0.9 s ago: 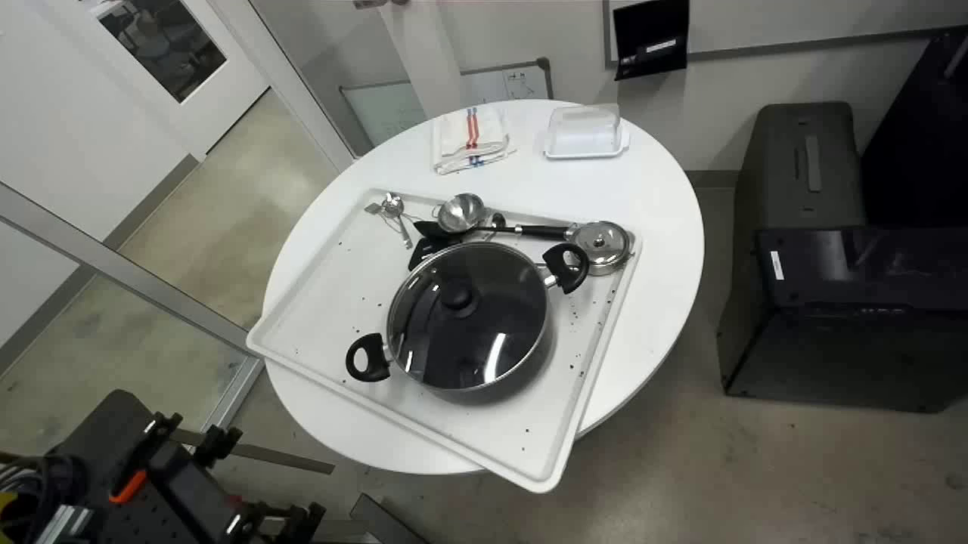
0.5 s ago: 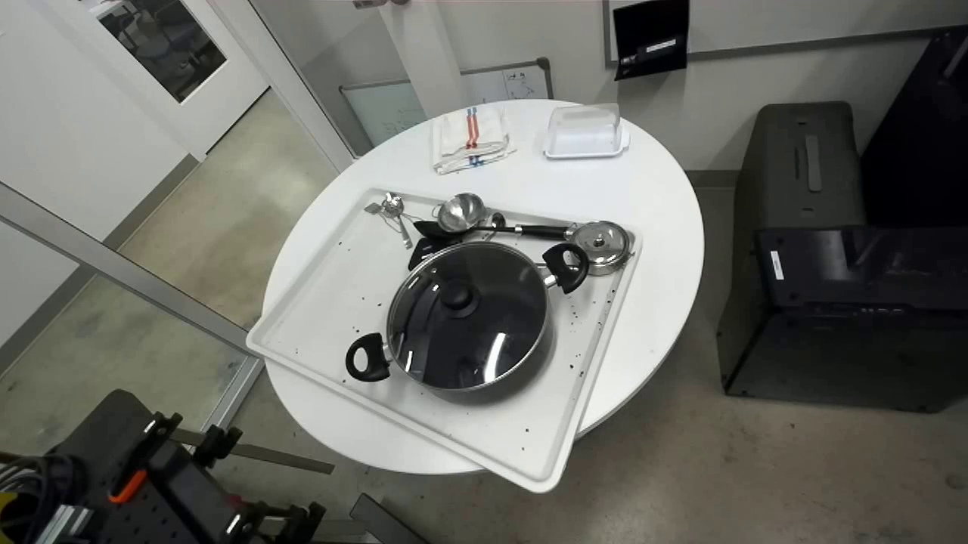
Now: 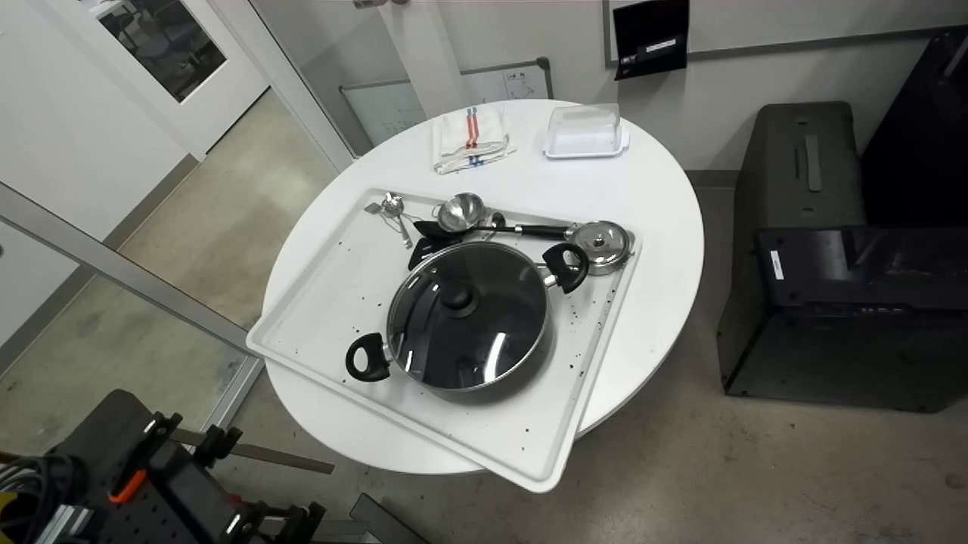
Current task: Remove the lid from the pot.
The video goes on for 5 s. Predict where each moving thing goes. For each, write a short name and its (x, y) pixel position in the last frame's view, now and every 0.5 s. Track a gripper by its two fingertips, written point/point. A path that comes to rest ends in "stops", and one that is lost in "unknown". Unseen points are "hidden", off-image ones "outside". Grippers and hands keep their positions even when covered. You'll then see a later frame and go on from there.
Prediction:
gripper: outside (159, 236)/(108, 186) (291, 228)/(244, 190) (383, 237)/(337, 205) (444, 264)/(402, 235) (473, 288)/(432, 260) (478, 304)/(439, 276) (480, 317)/(442, 290) (475, 309)/(451, 293) (475, 305)/(454, 291) (464, 296)/(443, 281)

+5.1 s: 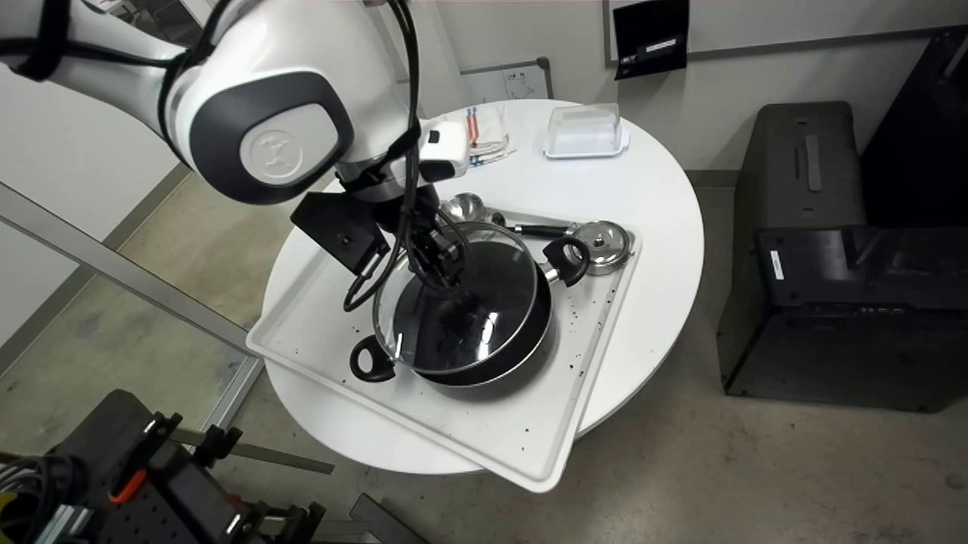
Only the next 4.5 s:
glass lid with black knob: (455, 296) (415, 290) (375, 284) (335, 280) (330, 281) (340, 292) (350, 302) (356, 306) stops
gripper: (457, 290)/(436, 275) (420, 275)/(399, 264) (377, 271)/(355, 268) (334, 265)/(314, 267) (328, 266)/(308, 268) (330, 282)/(309, 284) (345, 285)/(324, 288) (359, 297)/(339, 299) (362, 291)/(342, 294) (368, 289)/(332, 295)

